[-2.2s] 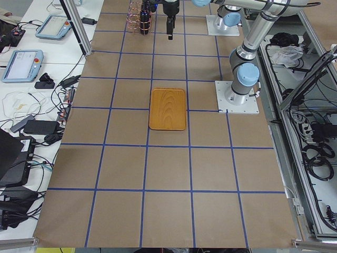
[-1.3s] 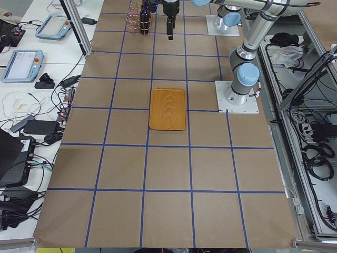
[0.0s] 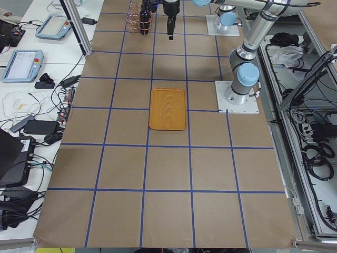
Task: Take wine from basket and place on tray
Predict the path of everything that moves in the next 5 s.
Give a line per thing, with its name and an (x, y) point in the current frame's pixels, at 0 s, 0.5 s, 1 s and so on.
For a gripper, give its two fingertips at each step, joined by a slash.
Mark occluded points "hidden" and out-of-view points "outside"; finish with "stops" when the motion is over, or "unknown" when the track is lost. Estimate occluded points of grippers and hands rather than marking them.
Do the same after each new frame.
dark wine bottle: (146, 13) (146, 7) (148, 5) (154, 9) (161, 14) (166, 21) (170, 36) (173, 51) (175, 57) (176, 60) (177, 62)
robot's left gripper: (171, 40)/(173, 29) (171, 40)/(173, 29) (171, 40)/(173, 29) (171, 40)/(173, 29) (171, 42)/(172, 31) (170, 43)/(171, 32) (170, 47)/(170, 36) (170, 48)/(170, 37) (170, 48)/(170, 37) (170, 52)/(170, 40) (169, 49)/(170, 37)
robot's right gripper: outside (146, 2)/outside outside outside outside (164, 15)/(165, 12) (166, 33)/(168, 30) (174, 43)/(176, 40) (177, 48)/(179, 44) (173, 42)/(177, 34) (164, 12)/(166, 4)

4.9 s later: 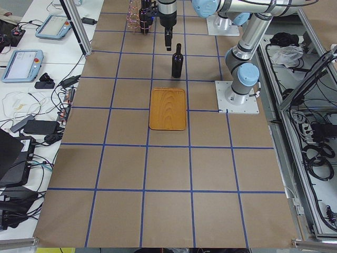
robot's left gripper: (169, 51)/(170, 39) (171, 41)/(174, 30) (176, 44)/(179, 34) (178, 49)/(181, 39) (176, 52)/(180, 42) (176, 53)/(179, 45) (175, 53)/(178, 46) (175, 54)/(177, 47) stops
robot's right gripper: (165, 19)/(168, 11) outside outside outside outside outside outside outside outside outside outside

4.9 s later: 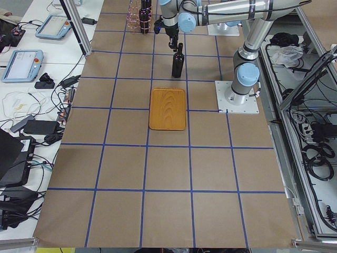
dark wine bottle: (178, 62) (178, 62) (178, 62) (177, 62) (177, 62) (176, 63) (170, 68) (164, 73) (167, 87) (169, 95) (170, 98)
robot's left gripper: (176, 51)/(176, 50) (174, 54)/(176, 45) (175, 54)/(178, 46) (177, 54)/(178, 48) (177, 53)/(178, 50) (176, 52)/(177, 49) (171, 50)/(172, 47) (164, 63)/(166, 59) (167, 78)/(168, 74) (167, 85)/(169, 81) (167, 88)/(169, 84)

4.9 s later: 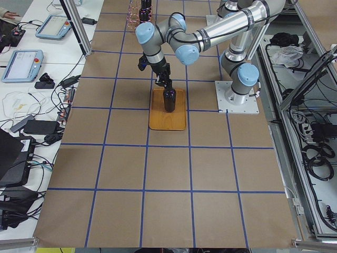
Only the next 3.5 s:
robot's left gripper: (167, 88)/(169, 84) (167, 89)/(169, 85) (165, 86)/(169, 75) (163, 58)/(166, 48) (165, 39)/(168, 29) (168, 35)/(169, 25) stops

